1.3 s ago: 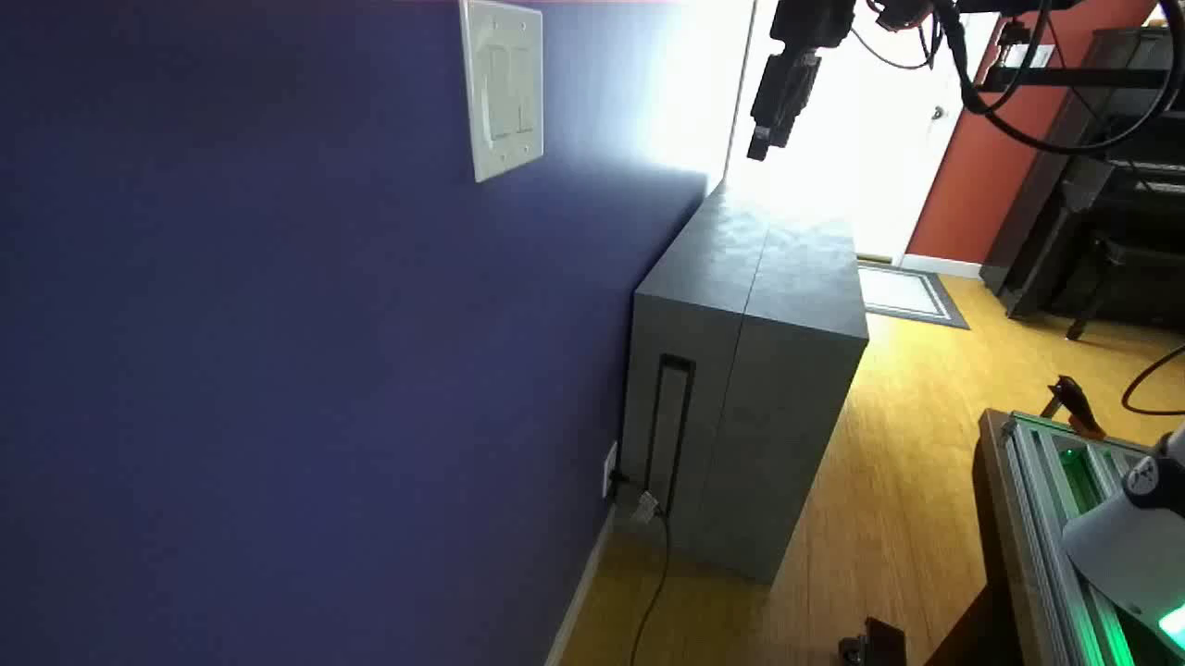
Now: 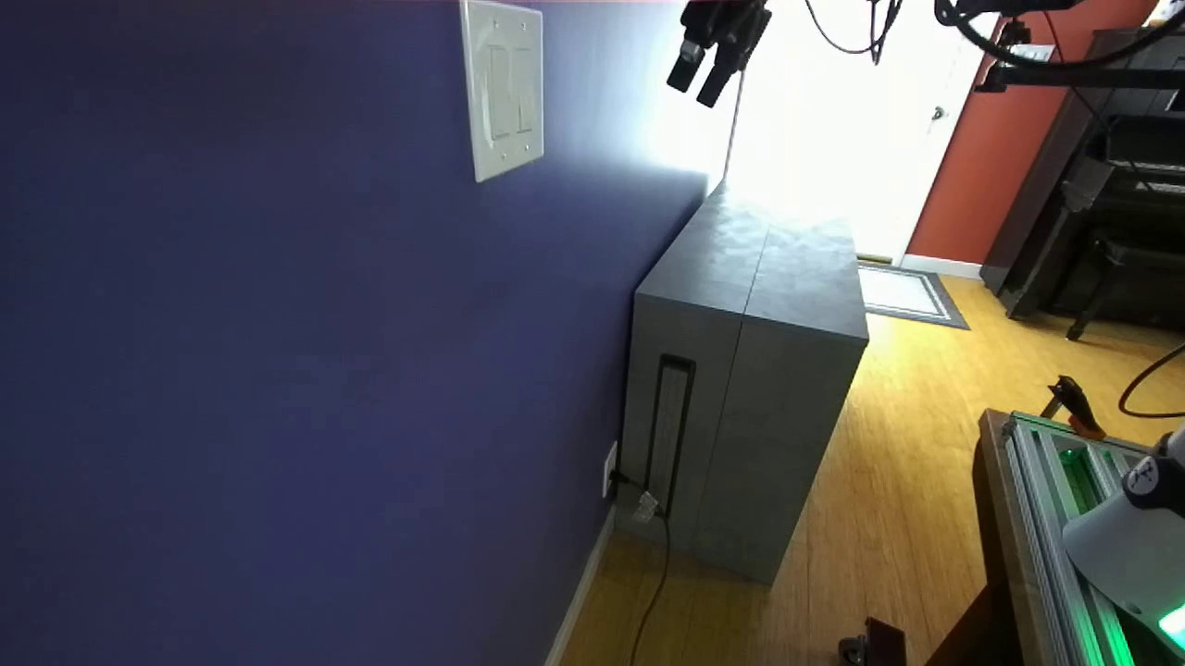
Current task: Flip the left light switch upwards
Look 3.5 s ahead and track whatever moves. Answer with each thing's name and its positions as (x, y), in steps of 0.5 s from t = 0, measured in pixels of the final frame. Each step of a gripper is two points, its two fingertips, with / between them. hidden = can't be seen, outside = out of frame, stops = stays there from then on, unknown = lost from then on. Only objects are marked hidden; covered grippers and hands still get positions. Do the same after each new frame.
black robot gripper: (676, 87)/(705, 104) (613, 71)/(638, 91) (551, 55)/(571, 79) (521, 56)/(538, 78) (514, 69)/(528, 86) (565, 95)/(579, 109) (664, 56)/(677, 74) outside

